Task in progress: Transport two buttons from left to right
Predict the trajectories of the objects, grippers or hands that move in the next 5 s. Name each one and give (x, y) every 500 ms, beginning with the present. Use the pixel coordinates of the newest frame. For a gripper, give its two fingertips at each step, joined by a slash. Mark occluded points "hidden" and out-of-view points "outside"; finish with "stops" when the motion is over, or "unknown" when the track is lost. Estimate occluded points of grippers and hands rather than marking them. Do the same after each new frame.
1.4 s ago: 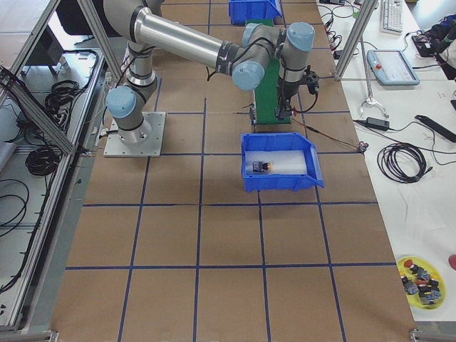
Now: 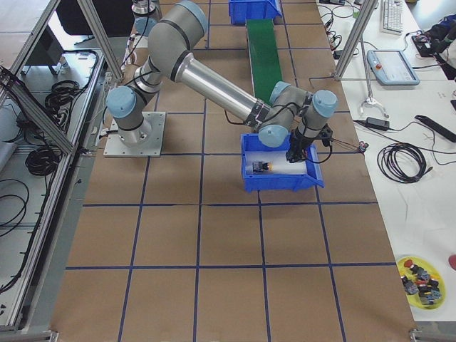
red-capped push button: (296, 157) (292, 161) (288, 165) stops
robot's right gripper: (290, 154)/(291, 162) (285, 160)/(287, 168) (283, 162)/(284, 170) (282, 158)/(285, 173) (288, 145)/(292, 163) (290, 114)/(295, 132) (279, 68)/(280, 84) (256, 44)/(256, 57) (241, 40)/(242, 52) (238, 44)/(241, 57) (239, 44)/(242, 57)

